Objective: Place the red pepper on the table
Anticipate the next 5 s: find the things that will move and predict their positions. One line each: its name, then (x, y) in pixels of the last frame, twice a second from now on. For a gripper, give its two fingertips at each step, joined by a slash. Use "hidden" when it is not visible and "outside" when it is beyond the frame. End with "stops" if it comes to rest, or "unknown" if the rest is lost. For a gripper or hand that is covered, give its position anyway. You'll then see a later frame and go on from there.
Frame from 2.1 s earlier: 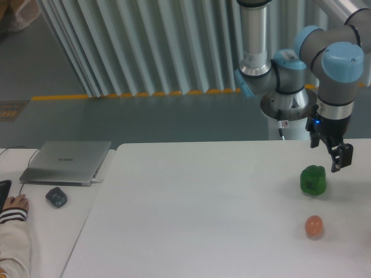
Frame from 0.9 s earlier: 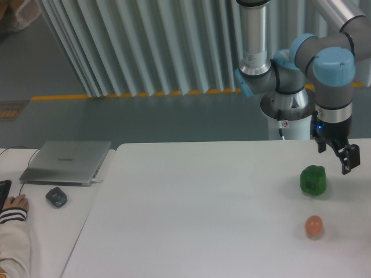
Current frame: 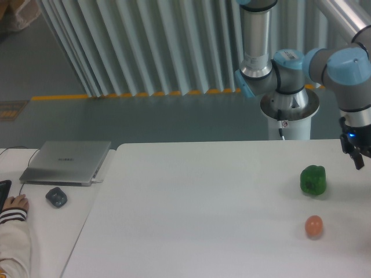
gripper: outside/(361, 166) outside outside outside outside outside outside outside outside outside outside

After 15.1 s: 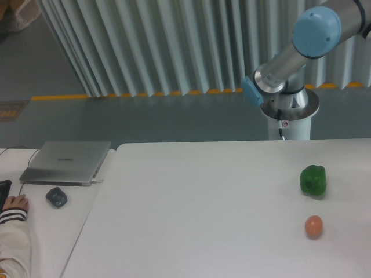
red pepper: hidden hidden hidden hidden (370, 181) (326, 186) (305, 201) (289, 215) (291, 223) (291, 227) (291, 228)
gripper: outside outside outside outside outside (334, 190)/(323, 178) (296, 210)/(284, 203) (293, 220)/(281, 214) (297, 230)/(284, 221) (301, 230)/(277, 215) (303, 217)/(277, 202)

